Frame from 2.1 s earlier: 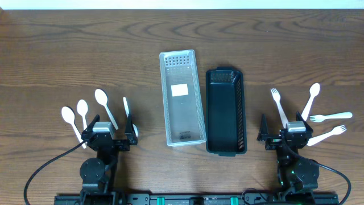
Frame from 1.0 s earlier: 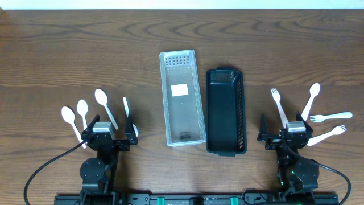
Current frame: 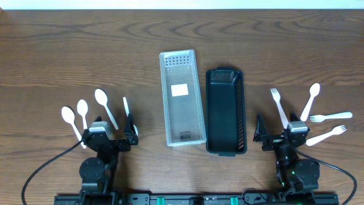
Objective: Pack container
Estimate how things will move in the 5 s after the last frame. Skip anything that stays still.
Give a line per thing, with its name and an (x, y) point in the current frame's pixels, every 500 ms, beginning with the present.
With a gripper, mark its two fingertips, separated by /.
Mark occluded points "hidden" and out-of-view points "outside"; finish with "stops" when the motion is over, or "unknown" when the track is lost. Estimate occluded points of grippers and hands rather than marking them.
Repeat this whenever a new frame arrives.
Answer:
black plastic basket: (226, 112) (226, 112) (226, 112) (226, 112) (226, 112) (225, 108) (224, 104) (224, 99) (224, 99) (220, 99) (215, 100)
robot's left gripper: (101, 117)/(129, 116) (93, 117)/(124, 113) (102, 116)/(125, 113) stops
robot's right gripper: (259, 115)/(290, 112) (260, 114)/(291, 111) (262, 114)/(262, 114) (239, 153)/(239, 153) (235, 162)/(235, 162) (232, 162)/(232, 162) (229, 151)/(229, 151) (228, 129)/(228, 129) (258, 92)/(258, 92) (243, 105)/(243, 105) (230, 107)/(230, 107)

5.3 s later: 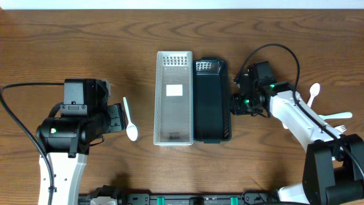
white plastic fork: (280, 108) (280, 108) (280, 108) (280, 108) (280, 108) (280, 108) (281, 109) (278, 97) (236, 88) (217, 100) (212, 106)
robot's right gripper: (229, 108)/(236, 108) (262, 72)/(288, 72) (277, 85)/(304, 83) (270, 98)/(294, 96) (271, 99)/(290, 97) (274, 98)/(286, 97) (278, 97)/(282, 96) (275, 90)/(280, 89) (231, 65)/(237, 66) (213, 91)/(218, 91) (216, 66)/(231, 67)

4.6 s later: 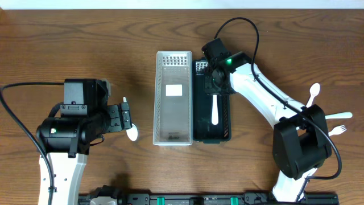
white plastic spoon: (310, 102) (310, 102) (310, 102) (310, 102) (310, 102) (308, 101) (306, 101) (296, 96) (260, 76) (211, 84) (203, 104)
robot's right gripper: (211, 90)/(218, 90) (235, 51)/(253, 54) (316, 58)/(340, 73) (301, 81)/(325, 93) (293, 94)/(315, 105) (297, 95)/(311, 102) (301, 97)/(306, 100) (302, 99)/(304, 100) (276, 68)/(278, 68) (209, 83)/(211, 83) (201, 96)/(209, 95)

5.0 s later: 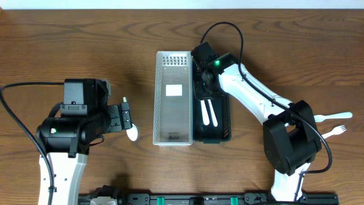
mint green plastic fork: (331, 117) (331, 117) (331, 117) (331, 117) (331, 117) (331, 117) (330, 115) (329, 114) (328, 112) (313, 102) (249, 77)
robot's right gripper: (201, 96)/(209, 95) (263, 49)/(278, 56) (334, 81)/(349, 104) (324, 97)/(337, 118) (315, 105)/(327, 125) (316, 106)/(327, 122) (320, 108)/(325, 117) (322, 111)/(324, 115) (322, 113)/(323, 115) (316, 104)/(318, 106) (235, 82)/(237, 83)

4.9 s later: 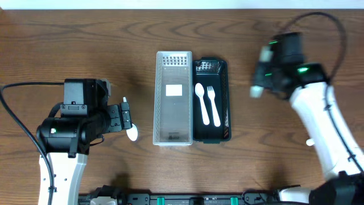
mint green plastic fork: (261, 72) (213, 94) (208, 100) stops
white plastic fork: (326, 136) (326, 136) (326, 136) (326, 136) (326, 136) (326, 136) (326, 136) (326, 136) (312, 127) (287, 113) (262, 99)
robot's right gripper: (255, 77)/(257, 77) (211, 101)/(213, 101) (204, 97)/(219, 97) (317, 64)/(337, 85) (336, 110)/(349, 134) (332, 116)/(345, 139) (336, 120)/(349, 141) (335, 121)/(347, 142) (339, 127)/(343, 135) (338, 129)/(340, 133) (292, 84)/(296, 87)

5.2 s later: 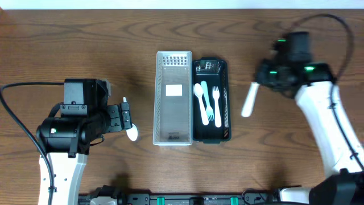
white plastic fork: (253, 93) (239, 102) (226, 110) (213, 119) stops
white plastic spoon: (130, 120) (130, 120) (130, 120) (130, 120) (130, 120) (130, 120) (130, 120) (130, 120) (130, 117) (134, 109) (141, 106)
robot's left gripper: (99, 116)/(129, 113) (99, 117)/(129, 113) (99, 117)/(130, 113) (99, 107)/(130, 104) (115, 109)/(140, 105) (118, 117)/(142, 113) (117, 119)/(141, 116) (126, 122)/(132, 121) (128, 122)/(129, 122) (157, 91)/(158, 92) (161, 93)/(161, 94)
robot's right gripper: (251, 73)/(256, 75) (213, 91)/(218, 91) (207, 93)/(220, 92) (265, 54)/(292, 61) (282, 77)/(308, 87) stops

